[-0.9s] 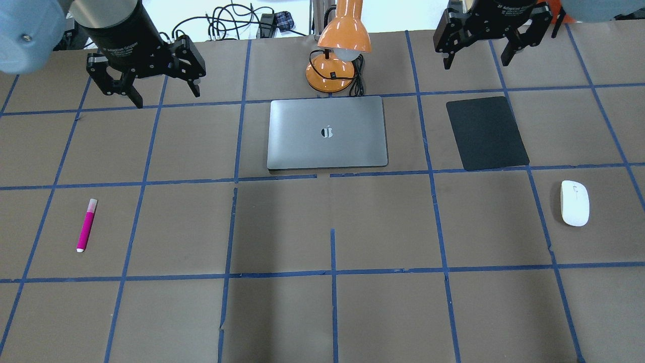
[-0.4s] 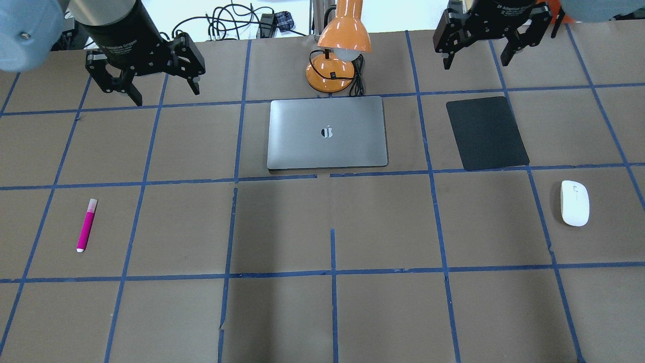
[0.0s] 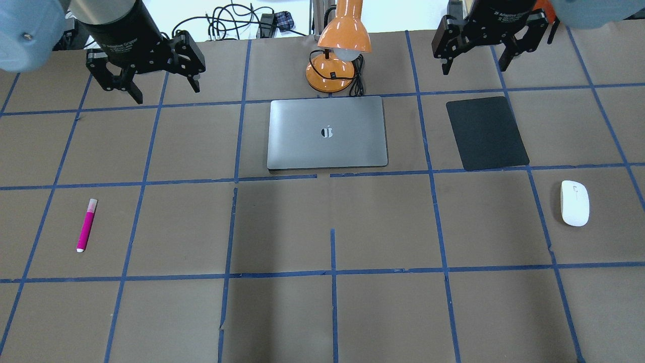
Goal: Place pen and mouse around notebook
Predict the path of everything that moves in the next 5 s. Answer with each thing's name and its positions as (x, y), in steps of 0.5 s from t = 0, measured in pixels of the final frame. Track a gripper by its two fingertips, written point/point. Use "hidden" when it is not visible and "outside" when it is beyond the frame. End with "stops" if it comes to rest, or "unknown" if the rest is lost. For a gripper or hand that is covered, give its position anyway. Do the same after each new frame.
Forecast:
pink marker pen: (87, 225) (87, 225) (87, 225) (87, 225) (87, 225) (87, 225) (87, 225) (108, 214) (193, 195) (275, 202) (321, 216)
white computer mouse: (574, 203) (574, 203) (574, 203) (574, 203) (574, 203) (574, 203) (574, 203) (576, 203) (577, 181) (537, 138) (503, 118)
robot's left gripper: (144, 100)/(196, 89) (141, 100)/(194, 89) (115, 134)/(163, 122) (94, 184)/(132, 181) (76, 212)/(109, 213) (81, 218)/(105, 218) (92, 219)/(98, 219) (101, 213)/(107, 211) (185, 194)/(190, 189) (272, 205)/(275, 198) (316, 218)/(318, 212)
robot's right gripper: (446, 72)/(498, 69) (453, 86)/(505, 84) (492, 112)/(540, 107) (547, 157)/(589, 151) (557, 183)/(596, 179) (561, 201)/(599, 200) (558, 206)/(595, 205) (555, 205)/(591, 205) (562, 194)/(587, 193) (521, 130)/(545, 125) (486, 121)/(508, 116)

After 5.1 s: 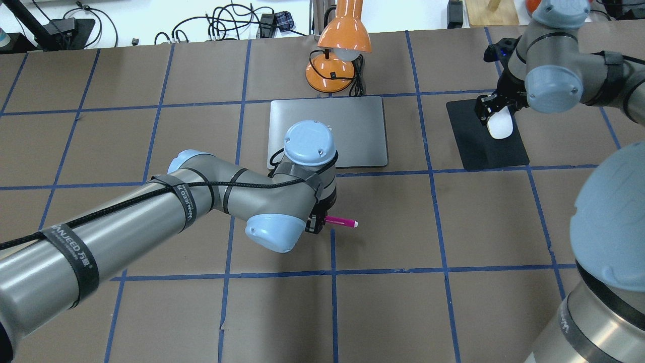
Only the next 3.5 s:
white computer mouse: (498, 118) (490, 127) stops
robot's left gripper: (321, 222)/(323, 215) (325, 223)/(327, 216) (314, 213)/(332, 184) (245, 167)/(286, 148) (146, 127)/(197, 121) (119, 117)/(171, 112) stops
robot's right gripper: (483, 123)/(505, 118) (478, 132)/(499, 127) (473, 124)/(505, 119) (461, 98)/(496, 90) (417, 90)/(459, 84) (418, 101)/(468, 95) (428, 89)/(480, 84) (446, 95)/(497, 91)

